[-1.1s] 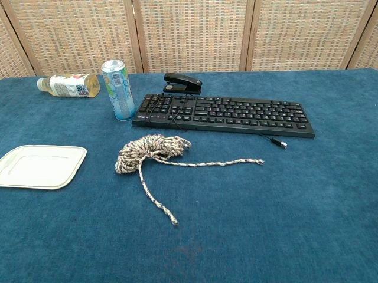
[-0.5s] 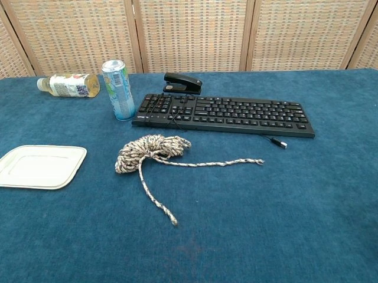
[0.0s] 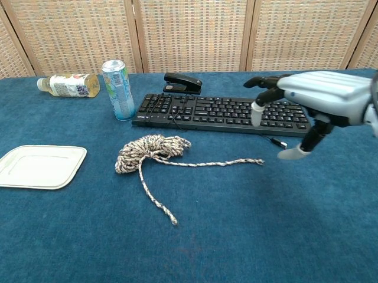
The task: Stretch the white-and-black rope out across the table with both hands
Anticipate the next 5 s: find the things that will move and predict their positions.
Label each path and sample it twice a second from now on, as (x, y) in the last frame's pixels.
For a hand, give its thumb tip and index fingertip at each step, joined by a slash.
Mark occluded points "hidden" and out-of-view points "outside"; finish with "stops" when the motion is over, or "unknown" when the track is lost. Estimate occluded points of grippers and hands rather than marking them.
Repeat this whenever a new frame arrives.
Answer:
left robot hand: outside outside outside outside outside (7, 172)/(61, 99) (93, 189)/(122, 166) (144, 209)/(163, 192) (157, 212)/(169, 201) (167, 216)/(175, 208) (169, 215)/(174, 208)
right robot hand: (279, 156)/(256, 125) (250, 153)/(239, 138) (249, 160)/(241, 150) (252, 164)/(248, 159) (251, 163)/(250, 161) (250, 161)/(249, 159) (249, 161)/(248, 158) (250, 162)/(250, 160) (250, 162)/(249, 159) (249, 163)/(248, 161) (248, 164)/(247, 161)

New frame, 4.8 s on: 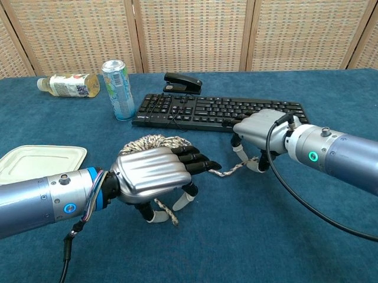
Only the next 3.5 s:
white-and-black rope: (161, 157) (161, 157) (161, 157) (161, 156) (160, 153) (155, 154) (149, 158) (147, 157)
left robot hand: (169, 216)/(174, 209) (169, 213)/(173, 207) (171, 210)/(174, 205) (170, 201)/(170, 198) (120, 174)/(118, 171) (38, 160)/(35, 157) outside outside
right robot hand: (247, 165)/(246, 162) (248, 164)/(247, 161) (249, 163)/(248, 161) (249, 163)/(248, 160) (257, 153)/(256, 151) (274, 143)/(273, 140) (298, 135)/(298, 132) (309, 133)/(309, 130)

